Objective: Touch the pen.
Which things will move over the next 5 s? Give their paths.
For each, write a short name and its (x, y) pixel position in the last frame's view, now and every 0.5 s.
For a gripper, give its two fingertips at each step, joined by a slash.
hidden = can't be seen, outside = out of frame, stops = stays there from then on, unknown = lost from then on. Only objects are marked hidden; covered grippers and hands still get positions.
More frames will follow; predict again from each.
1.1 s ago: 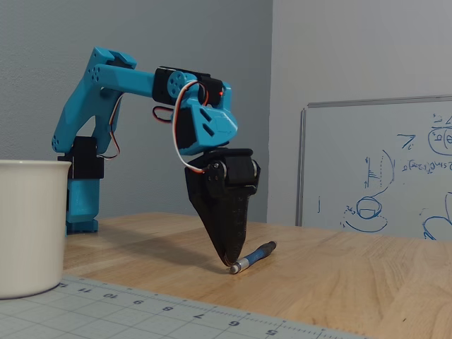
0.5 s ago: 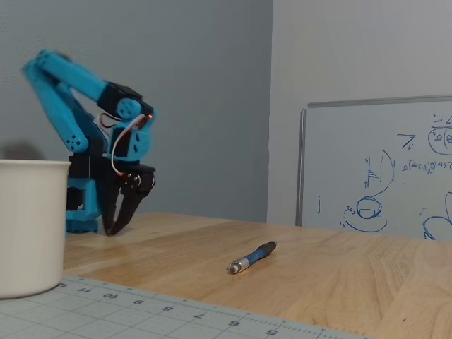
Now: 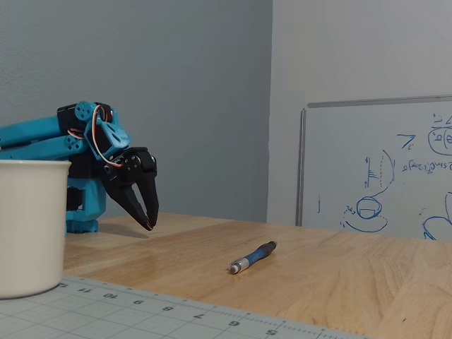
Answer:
black robot gripper: (150, 230)/(153, 227) (150, 230)/(153, 227) (164, 194)/(167, 190) (206, 164)/(209, 160) (260, 188)/(264, 184) (284, 229)/(289, 224) (301, 261)/(306, 256) (304, 261)/(309, 256) (294, 248)/(299, 244) (255, 200)/(260, 197) (244, 219)/(250, 216)

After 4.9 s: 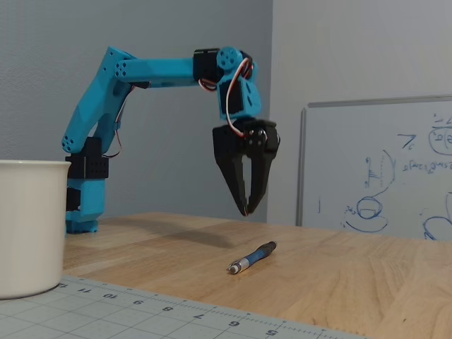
black robot gripper: (245, 216)/(251, 213) (239, 233)/(245, 230) (233, 249)/(239, 246) (247, 217)/(252, 214) (275, 227)/(280, 222) (271, 228)/(276, 224) (268, 234)/(273, 231) (266, 240)/(272, 237) (266, 243)/(271, 240) stops

